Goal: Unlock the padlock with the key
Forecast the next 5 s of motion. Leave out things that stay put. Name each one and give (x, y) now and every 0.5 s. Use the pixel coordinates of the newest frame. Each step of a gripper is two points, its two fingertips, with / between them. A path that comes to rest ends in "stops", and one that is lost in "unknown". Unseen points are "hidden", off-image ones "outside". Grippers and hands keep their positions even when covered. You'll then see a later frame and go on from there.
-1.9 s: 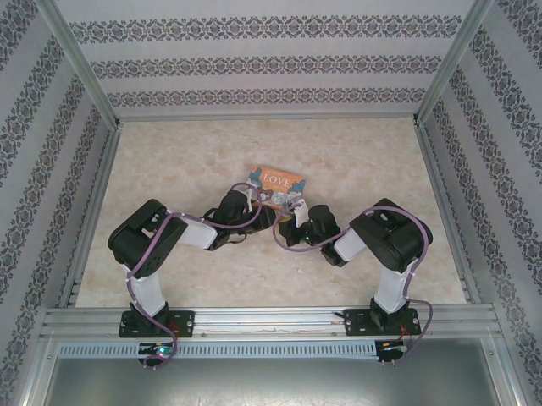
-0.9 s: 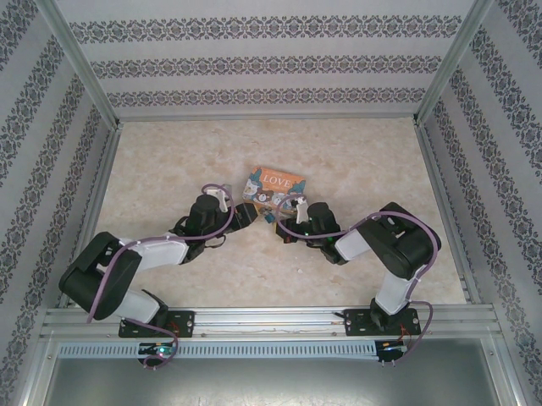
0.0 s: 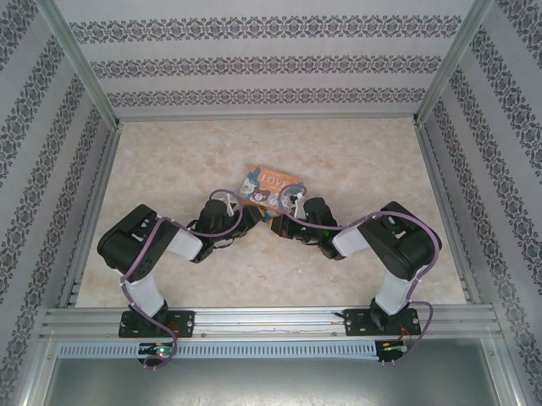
orange LOVE tin box: (271, 191) (271, 191) (271, 191) (269, 194) (268, 198) stops
small blue padlock: (265, 217) (265, 216) (264, 215) (262, 215) (259, 216) (257, 218) (256, 219) (255, 219) (254, 219) (253, 220) (257, 223)
robot's right gripper: (269, 224)/(269, 224) (268, 223)/(268, 224) (270, 222)/(271, 223) (283, 213)/(293, 211) (290, 223)/(313, 201) (281, 236)/(293, 209) (268, 229)/(270, 216) (265, 229)/(266, 221) (262, 223)/(263, 219) stops

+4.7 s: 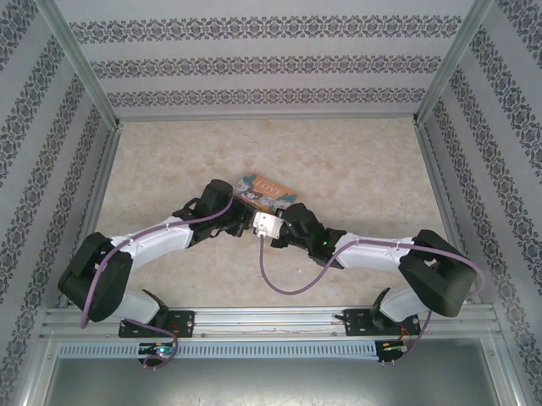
orange LOVE tin box: (264, 200) (268, 200) (272, 200) (275, 200) (279, 200) (283, 198) (286, 197) stops
small blue padlock: (253, 220) (258, 225) (266, 225) (274, 225) (282, 225) (288, 224) stops
small silver key: hidden (264, 230) (271, 231) (279, 231) (286, 232) (292, 232) (293, 232) (288, 231) (283, 230) stops
robot's left gripper: (257, 216)/(258, 214) (262, 224)/(262, 222) (268, 228)/(269, 226) (257, 234)/(266, 223) (235, 207)/(252, 196) (212, 189)/(235, 180) (210, 183)/(237, 178) (210, 178)/(240, 178) (208, 182)/(240, 181) (220, 189)/(249, 186) (231, 194)/(255, 187)
robot's right gripper: (262, 220)/(262, 220) (266, 228)/(266, 228) (273, 233)/(273, 233) (275, 235)/(275, 235) (287, 233)/(288, 233) (295, 233)/(295, 233) (291, 235)/(292, 235) (293, 232)/(299, 233) (305, 217)/(325, 218) (318, 216)/(336, 224) (311, 217)/(327, 228)

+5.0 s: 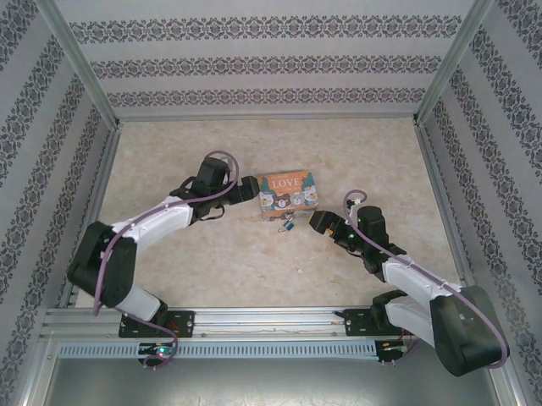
robot's left gripper: (231, 194)/(255, 187) (250, 190)/(269, 183) (247, 197)/(265, 190) (238, 204)/(256, 197) (241, 187)/(255, 183) (267, 183)/(278, 180) (270, 187)/(281, 184) stops
robot's right gripper: (311, 217)/(327, 228) (308, 216)/(323, 227) (299, 208)/(313, 218) (291, 194)/(303, 202) (295, 206)/(306, 211) (287, 212)/(296, 215) (284, 212)/(291, 215) (283, 210)/(288, 212) (285, 212)/(288, 212) stops

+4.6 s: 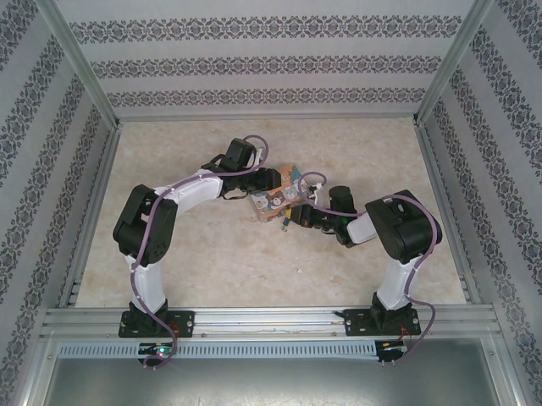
small blue padlock: (286, 220) (288, 219) (289, 216) (292, 213) (303, 212) (317, 211) (330, 214) (328, 240) (326, 261) stops
small silver key: (285, 228) (285, 228) (285, 224) (287, 220) (297, 219) (312, 220) (326, 223) (326, 249) (325, 271) stops
robot's left gripper: (270, 187)/(280, 184) (270, 187)/(280, 185) (269, 189)/(279, 187) (268, 190)/(278, 187) (265, 190)/(277, 187) (234, 185)/(253, 182) (188, 190)/(216, 185) (165, 205)/(195, 196) (159, 208)/(188, 197) stops
robot's right gripper: (286, 214)/(287, 214) (289, 213)/(289, 213) (292, 210)/(292, 210) (295, 206)/(295, 206) (311, 207)/(311, 208) (325, 202)/(325, 202) (334, 208)/(334, 208) (331, 240)/(331, 240) (326, 255)/(326, 255) (325, 257)/(327, 258) (325, 242)/(337, 245)

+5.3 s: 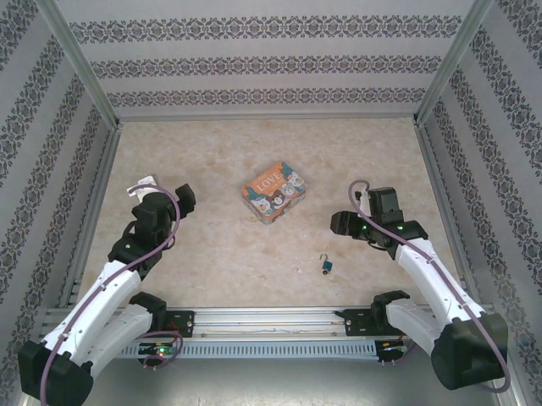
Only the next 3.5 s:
robot's left gripper: (153, 200)/(183, 188) (147, 198)/(178, 186) (149, 183)/(182, 180) (157, 186)/(187, 186) (159, 195)/(188, 196) (158, 188)/(187, 188) stops
robot's right gripper: (334, 222)/(352, 226) (351, 201)/(382, 203) (359, 201)/(391, 201) (360, 201)/(392, 203) (363, 202)/(395, 206) (356, 193)/(385, 195) (354, 181)/(382, 183) (353, 182)/(382, 183)

